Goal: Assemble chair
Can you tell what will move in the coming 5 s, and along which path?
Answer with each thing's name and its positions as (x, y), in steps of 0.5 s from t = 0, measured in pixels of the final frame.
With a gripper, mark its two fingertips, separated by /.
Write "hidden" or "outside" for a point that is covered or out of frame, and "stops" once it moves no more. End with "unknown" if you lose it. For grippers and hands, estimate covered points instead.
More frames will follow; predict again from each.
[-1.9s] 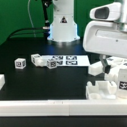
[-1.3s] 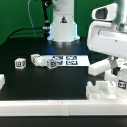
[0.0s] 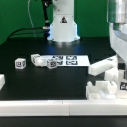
gripper: (122, 71)/outside (119, 71)/outside (115, 76)/outside (121, 77)/outside (123, 76)/outside (125, 76)/outside (116, 74)/outside (111, 76)/outside (115, 76)/outside (119, 76)/outside (121, 75)/(126, 79)

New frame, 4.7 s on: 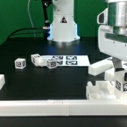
gripper: (120, 76)/outside (120, 75)/outside (112, 77)/outside (110, 79)/outside (115, 79)/outside (117, 78)/outside (118, 76)/(124, 80) (120, 75)/outside (117, 73)/outside (116, 79)/outside (117, 79)/outside

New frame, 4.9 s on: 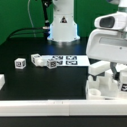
white chair leg with tags: (123, 85) (119, 84) stops
white chair seat: (104, 90) (101, 89) (102, 90) (103, 91) stops
gripper: (118, 79)/outside (114, 79)/(126, 83) (112, 79)/outside (105, 65)/outside (103, 64)/outside (85, 55)/(112, 58) (82, 57)/(110, 58) (68, 53)/(94, 52) (62, 55)/(86, 53) (59, 54)/(83, 52) (53, 50)/(75, 47)

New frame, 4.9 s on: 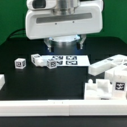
white chair leg with tags: (38, 60) (38, 60) (38, 60) (38, 60) (38, 60) (38, 60) (38, 60) (38, 60) (38, 60) (37, 60) (39, 55)
gripper: (54, 51)/(76, 48) (53, 50)/(75, 47) (46, 49)/(66, 46) (43, 51)/(63, 48) (40, 52)/(59, 49) (36, 54)/(54, 51) (36, 54)/(53, 52) (34, 56)/(50, 53) (30, 59)/(46, 57) (31, 61)/(41, 59) (33, 59)/(40, 57)

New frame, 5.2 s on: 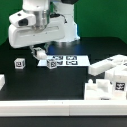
white chair leg with tags: (40, 54) (41, 53) (47, 57) (46, 57) (54, 59) (51, 61) (50, 66) (47, 69) (47, 75) stops
gripper: (35, 55)/(42, 53) (39, 54)/(44, 52) (45, 58)/(49, 55) (46, 57)/(48, 54) (54, 60)/(53, 56) (53, 60)/(50, 56) (56, 67)/(49, 63) (52, 67)/(45, 63) (52, 74)/(46, 70) (54, 76)/(43, 69) (52, 72)/(43, 62)

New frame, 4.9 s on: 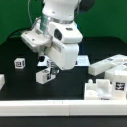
gripper: (52, 73)/(41, 63) (50, 71)/(46, 61) (43, 70)/(49, 62) (40, 69)/(54, 63) (37, 68)/(57, 66) (36, 66)/(57, 67) (35, 65)/(54, 69) (33, 66)/(49, 69) (32, 67)/(48, 70) (33, 67)/(49, 70) (33, 65)/(47, 69)

